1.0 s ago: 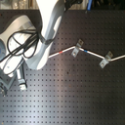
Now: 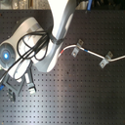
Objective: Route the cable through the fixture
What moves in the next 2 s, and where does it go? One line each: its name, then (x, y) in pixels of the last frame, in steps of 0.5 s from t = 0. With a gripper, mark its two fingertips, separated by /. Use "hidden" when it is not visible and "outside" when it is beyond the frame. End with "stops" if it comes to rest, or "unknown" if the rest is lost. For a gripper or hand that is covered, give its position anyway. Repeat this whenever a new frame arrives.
robot's right gripper: (34, 59)/(35, 58) (37, 55)/(37, 54) (35, 54)/(36, 53) (33, 56)/(33, 54) (31, 54)/(31, 52)

